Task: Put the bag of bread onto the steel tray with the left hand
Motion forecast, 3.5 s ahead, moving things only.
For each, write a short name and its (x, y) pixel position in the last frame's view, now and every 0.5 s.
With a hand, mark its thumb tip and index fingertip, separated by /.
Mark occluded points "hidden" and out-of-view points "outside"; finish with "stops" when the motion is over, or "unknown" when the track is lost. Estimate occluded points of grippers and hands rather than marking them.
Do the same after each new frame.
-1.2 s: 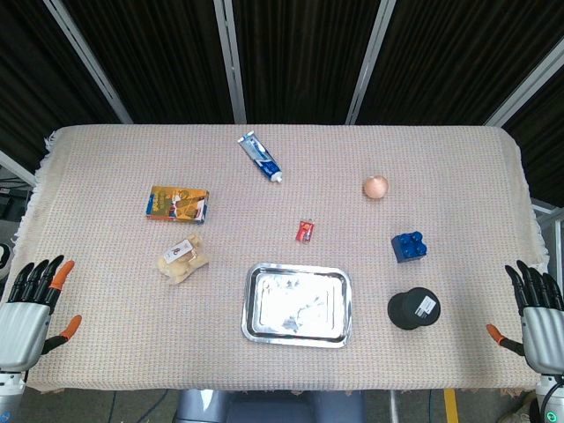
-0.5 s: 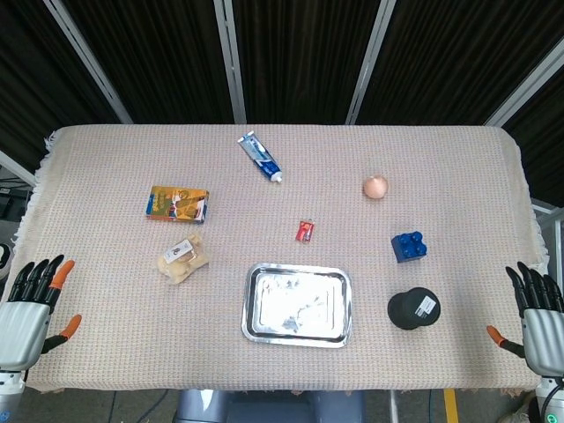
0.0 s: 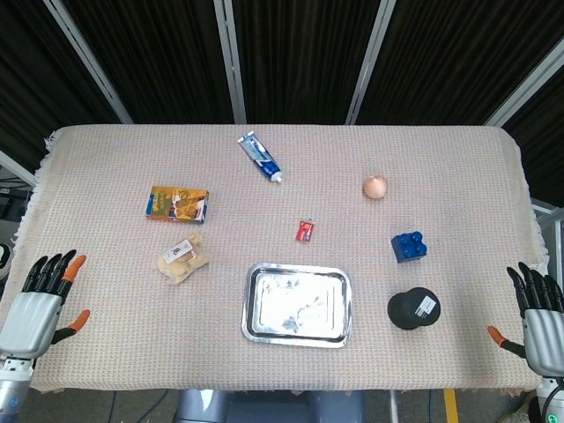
clear bag of bread: (182, 259) (182, 259) (184, 260) (196, 262) (242, 276) (282, 303) (283, 309) (283, 309)
left robot hand: (87, 312)/(84, 256) (130, 292)/(146, 235) (174, 279)/(197, 228) (202, 271)/(216, 241) (241, 286)/(261, 258) (275, 309)/(305, 275) (230, 305)/(257, 252) (163, 299)/(178, 241)
right robot hand: (490, 328)/(509, 269) (491, 329)/(510, 270) (495, 332)/(516, 272) stops

